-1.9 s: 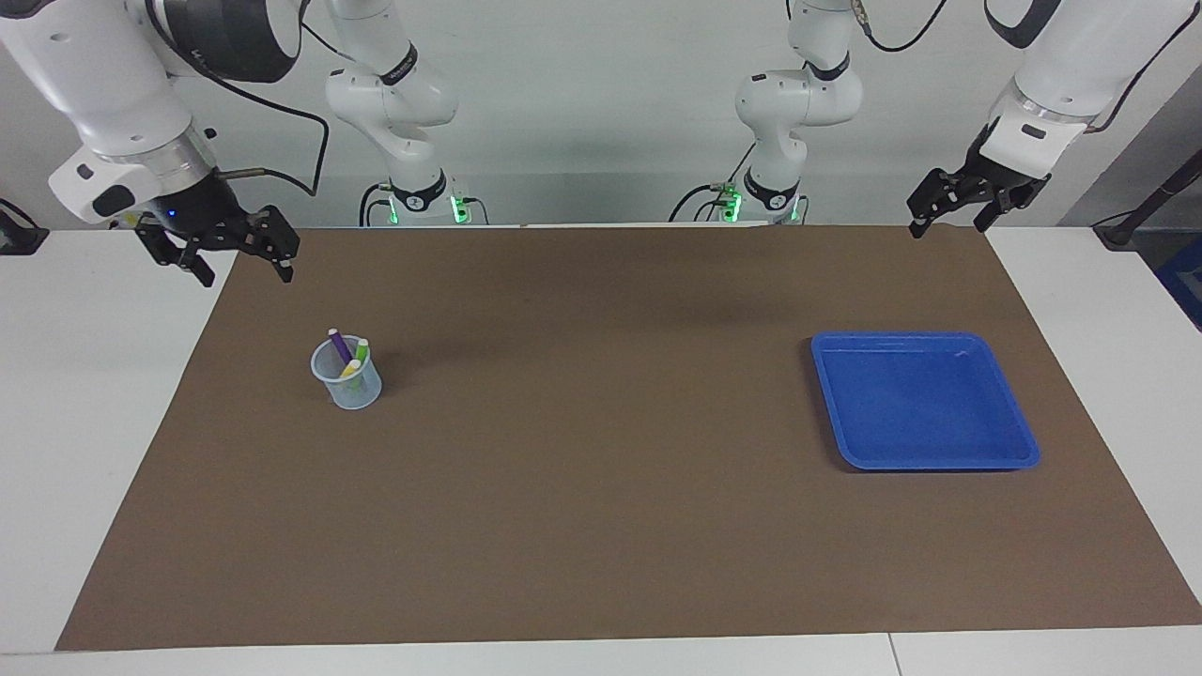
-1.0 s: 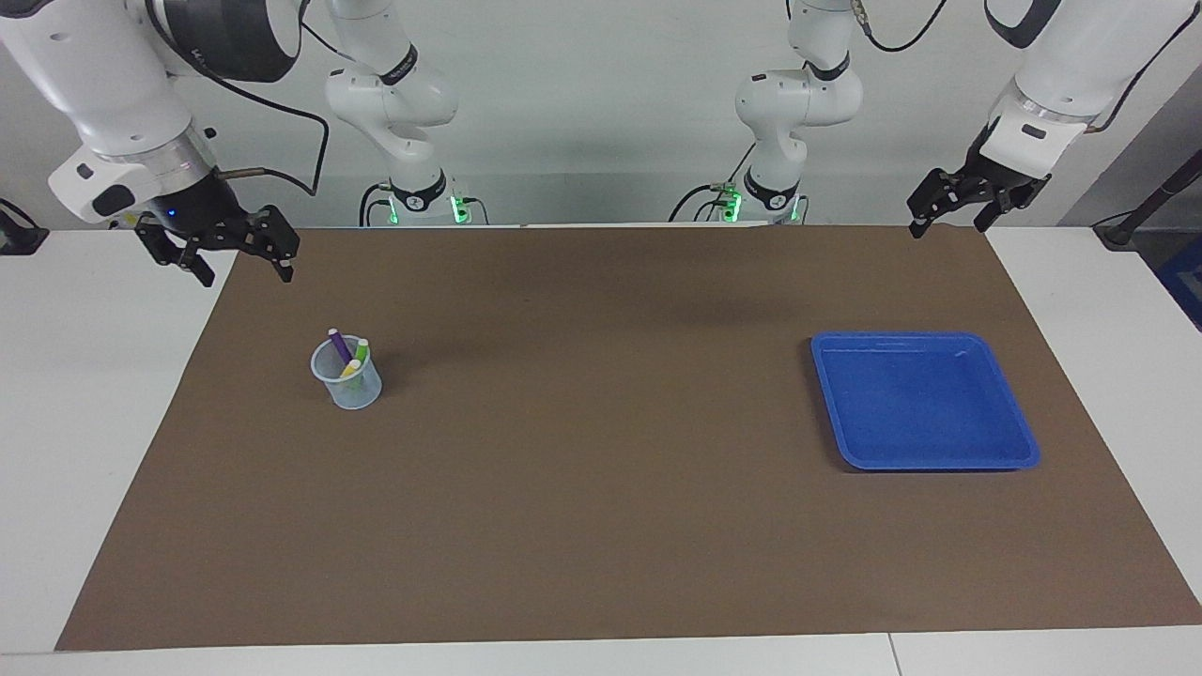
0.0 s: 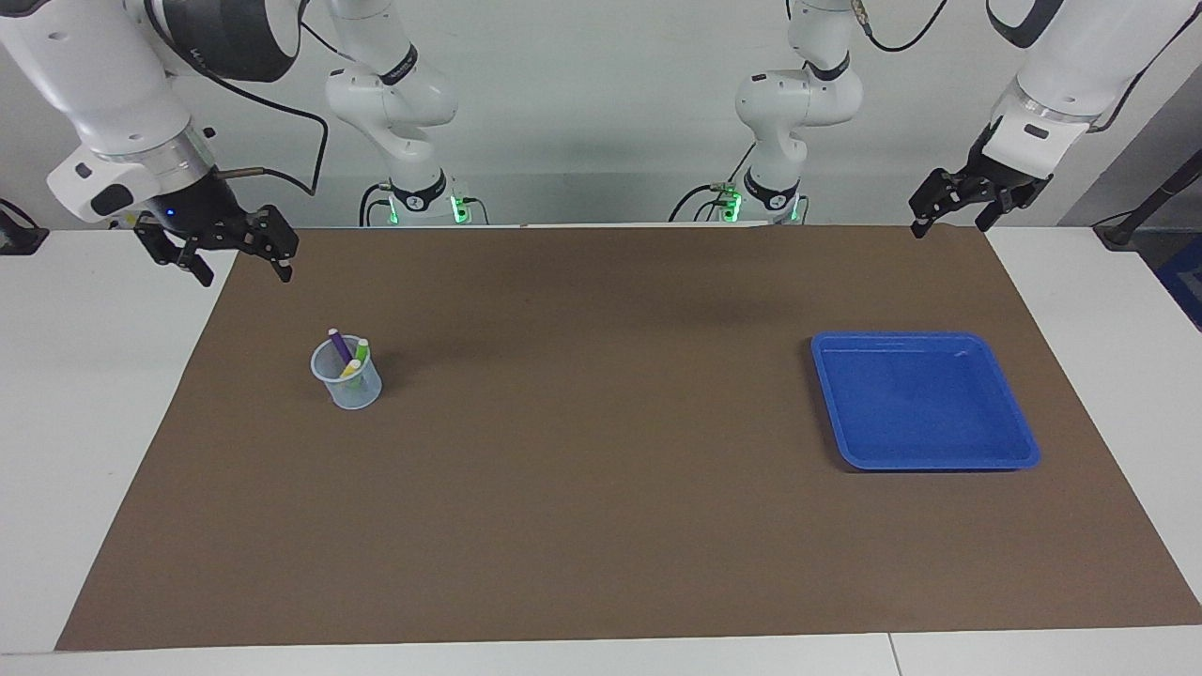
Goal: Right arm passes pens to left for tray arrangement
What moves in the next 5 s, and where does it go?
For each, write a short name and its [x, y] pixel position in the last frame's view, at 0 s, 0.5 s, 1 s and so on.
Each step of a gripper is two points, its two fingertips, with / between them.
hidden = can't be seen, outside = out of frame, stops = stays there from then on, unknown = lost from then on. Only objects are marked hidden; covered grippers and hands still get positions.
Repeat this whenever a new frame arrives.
robot's right gripper: [212, 280]/[285, 276] [212, 280]/[285, 276] [212, 280]/[285, 276] [212, 280]/[285, 276] [212, 280]/[285, 276] [212, 280]/[285, 276] [212, 280]/[285, 276] [213, 280]/[286, 276] [231, 291]/[301, 287] [275, 304]/[342, 299] [298, 326]/[363, 319]

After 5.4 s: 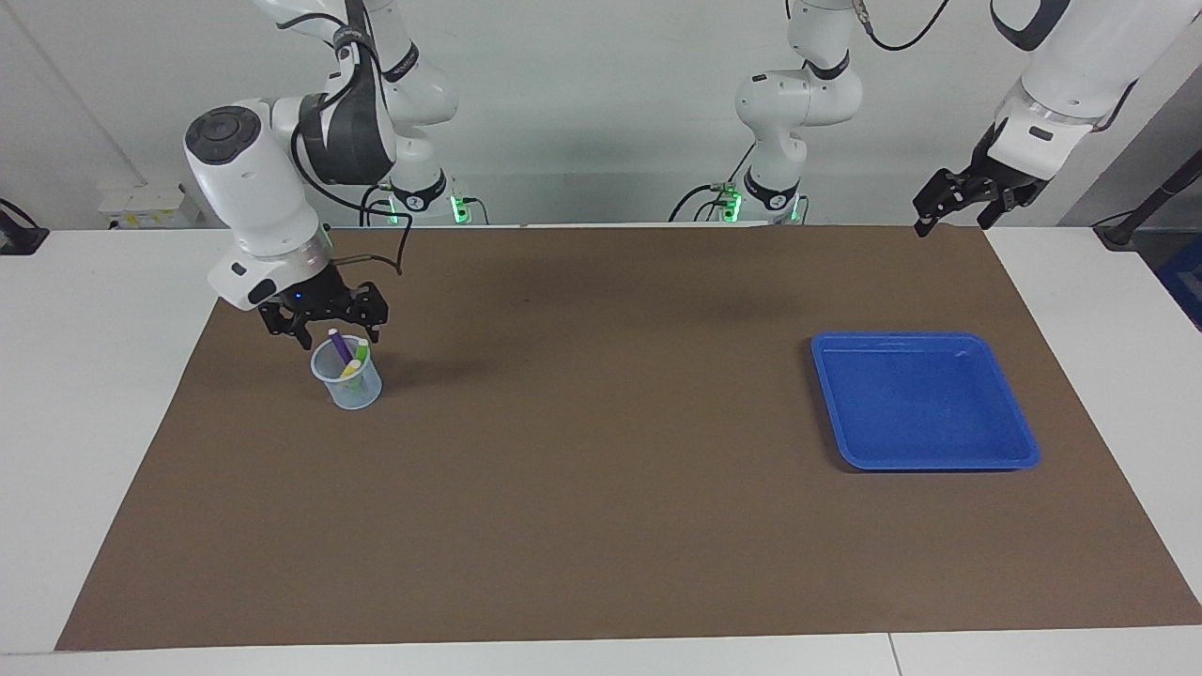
robot's right gripper: [312, 345]/[374, 339] [327, 362]/[387, 355] [326, 356]/[386, 350] [324, 358]/[380, 352] [320, 366]/[374, 361] [319, 368]/[372, 362] [326, 368]/[367, 364] [329, 368]/[366, 365] [334, 369]/[363, 366] [342, 373]/[361, 371] [345, 374]/[357, 372]

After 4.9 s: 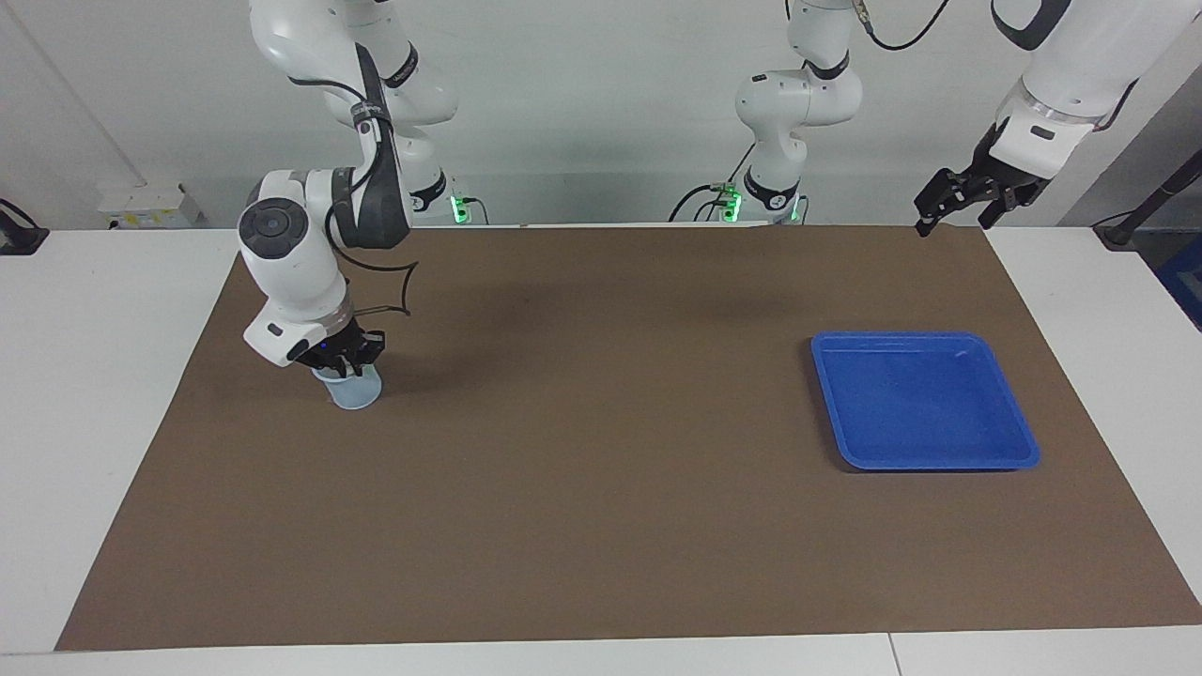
yellow pen: [349, 377] [349, 377] [346, 368] [336, 346] [321, 314] [321, 294] [350, 285] [398, 277] [445, 266] [494, 255] [531, 252]
robot's left gripper: [925, 231]/[983, 223] [925, 231]/[983, 223] [925, 231]/[983, 223] [924, 231]/[983, 223] [923, 231]/[982, 223] [922, 228]/[980, 221] [919, 226]/[976, 216] [882, 235]/[924, 211] [824, 249]/[843, 214] [728, 254]/[726, 213] [668, 246]/[654, 206]
robot's right gripper: [346, 373]/[358, 372] [345, 374]/[356, 372] [342, 367]/[353, 366] [328, 346]/[340, 345] [315, 319]/[327, 318] [306, 291]/[319, 290] [335, 284]/[347, 282] [381, 277]/[392, 273] [425, 265]/[434, 260] [475, 258]/[483, 251] [505, 254]/[511, 246]

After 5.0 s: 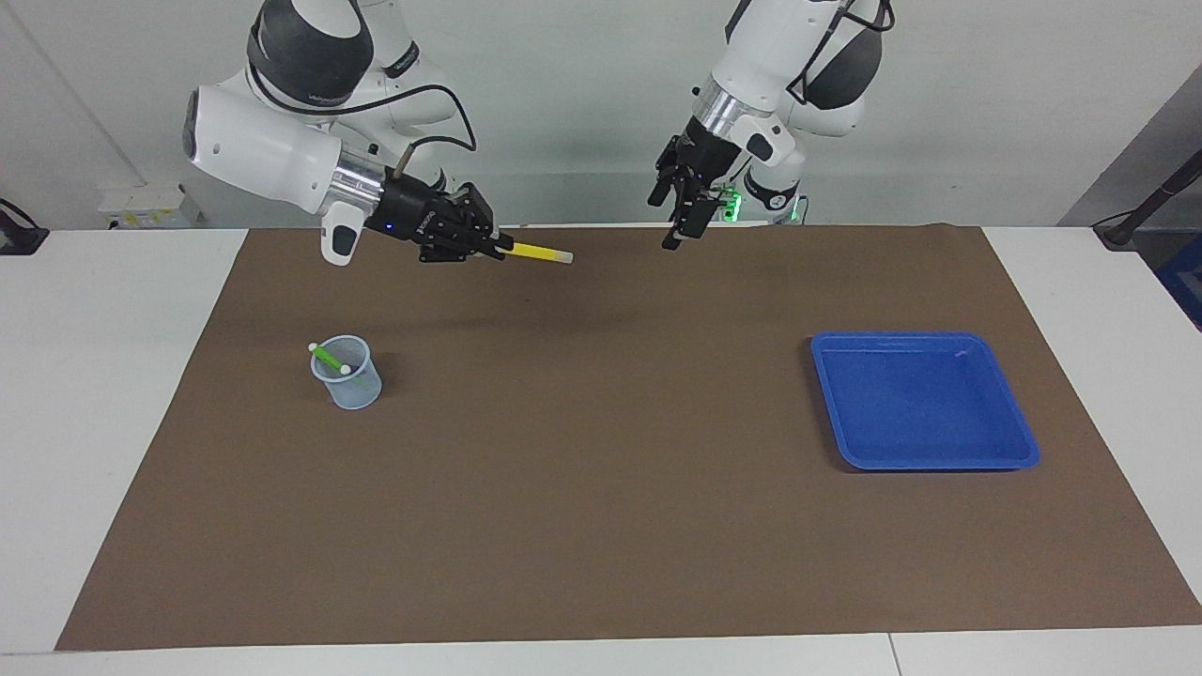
yellow pen: [532, 252] [573, 248] [592, 246] [593, 245] [594, 244] [593, 244] [592, 240] [591, 238] [599, 239] [650, 251] [745, 273]
robot's left gripper: [668, 246]/[653, 206] [644, 247]/[611, 208] [616, 244]/[583, 207] [607, 251]/[578, 216] [604, 254]/[579, 222] [600, 253]/[582, 232] [598, 251]/[592, 243] [599, 250]/[592, 243] [598, 248]/[592, 241] [654, 263]/[652, 256] [746, 287]/[747, 279]
robot's right gripper: [505, 254]/[512, 246] [544, 251]/[550, 243] [566, 249]/[571, 240] [569, 248]/[575, 239] [569, 248]/[575, 239] [569, 247]/[574, 239] [568, 246]/[574, 237] [568, 245]/[574, 235] [554, 257]/[577, 220] [523, 277]/[558, 235] [471, 298]/[514, 262]

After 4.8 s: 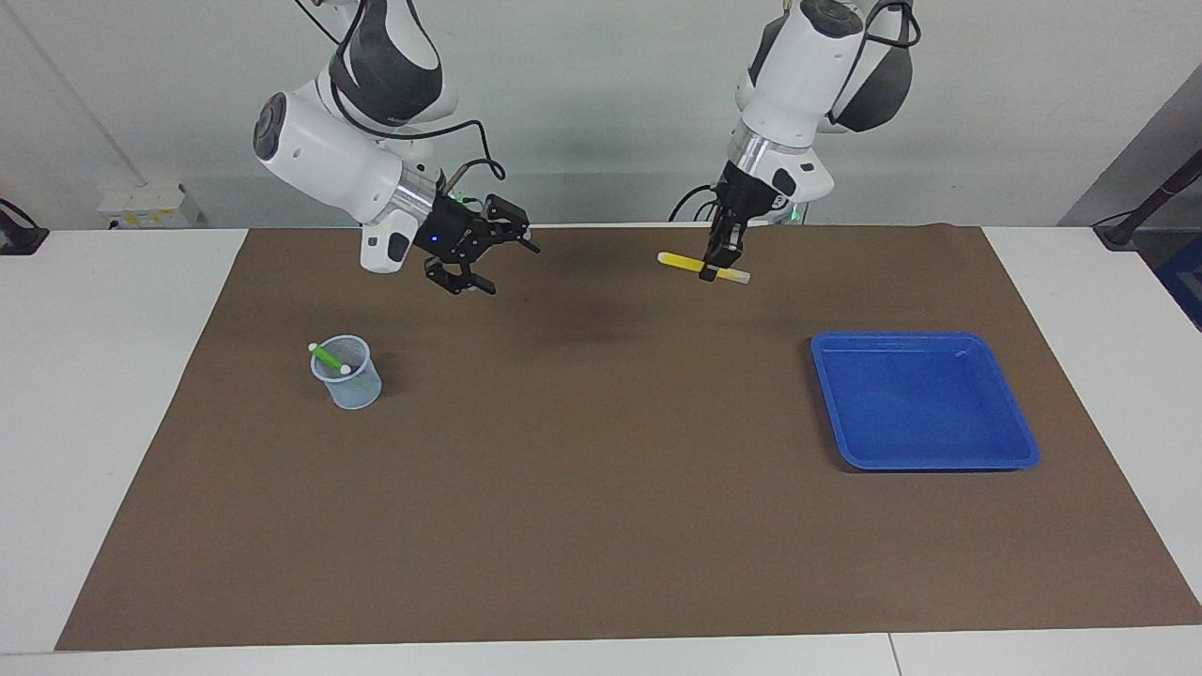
yellow pen: [702, 267] [806, 282] [873, 287] [885, 345] [885, 381] [875, 393] [866, 406] stops
robot's left gripper: [706, 279]/[706, 271] [810, 292]/[814, 286] [868, 297]/[877, 295] [878, 351]/[889, 349] [878, 388]/[888, 387] [872, 404]/[882, 403] [859, 411]/[874, 408] [846, 410]/[892, 401] [853, 410]/[901, 400] [878, 351]/[931, 340] [878, 309]/[928, 297]
robot's right gripper: [497, 288]/[537, 250] [427, 312]/[474, 278] [371, 325]/[424, 294] [336, 345]/[391, 315] [317, 371]/[374, 344] [315, 377]/[369, 361] [324, 387]/[376, 372] [328, 380]/[374, 367] [338, 378]/[366, 370] [346, 376]/[358, 373] [347, 373]/[357, 370]

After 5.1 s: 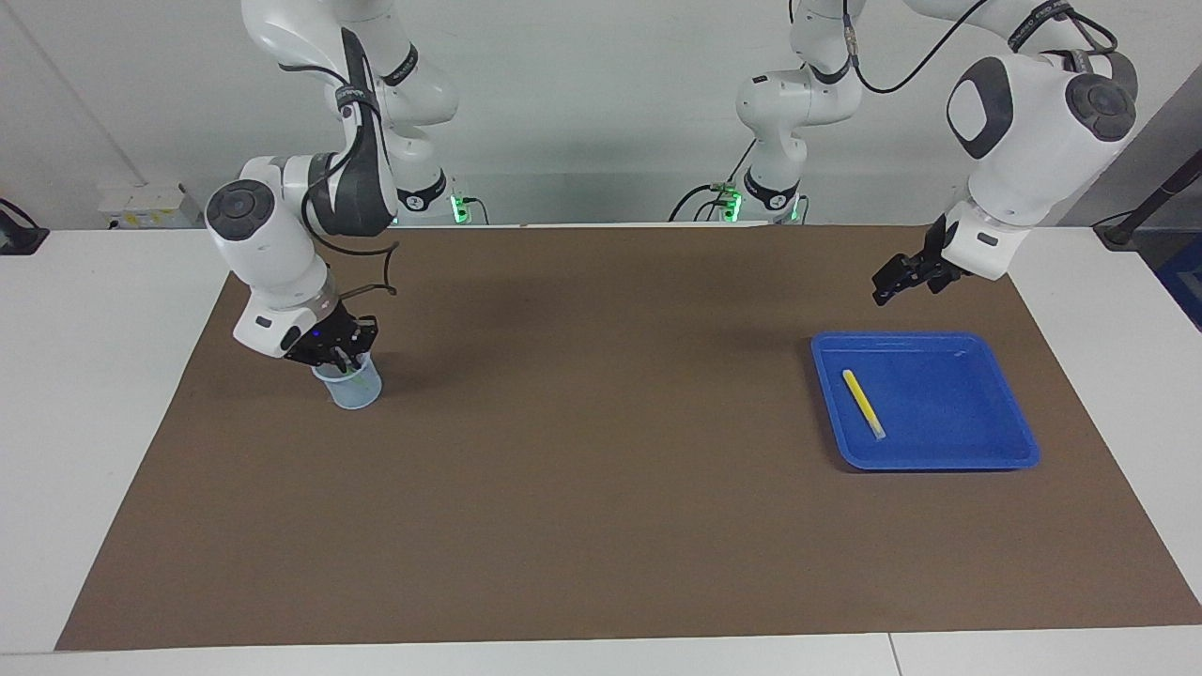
purple pen: [347, 370] [338, 346] [325, 316] [317, 287] [367, 277] [432, 267] [484, 251] [535, 244] [551, 240] stops
robot's left gripper: [881, 301]/[931, 289] [888, 285]/[939, 273] [883, 249]/[933, 234] [866, 247]/[911, 228] [828, 246]/[862, 220] [773, 251]/[790, 213] [696, 262]/[689, 216] [640, 253]/[615, 209] [605, 250]/[568, 212] [580, 261]/[549, 227] [577, 262]/[548, 231]
robot's right gripper: [346, 369]/[357, 366] [334, 347]/[345, 344] [319, 320]/[331, 316] [307, 288]/[319, 284] [355, 279]/[366, 274] [412, 265]/[421, 259] [457, 250]/[464, 242] [508, 249]/[513, 240] [522, 246]/[527, 237] [534, 244]/[540, 235] [537, 243]/[542, 234]

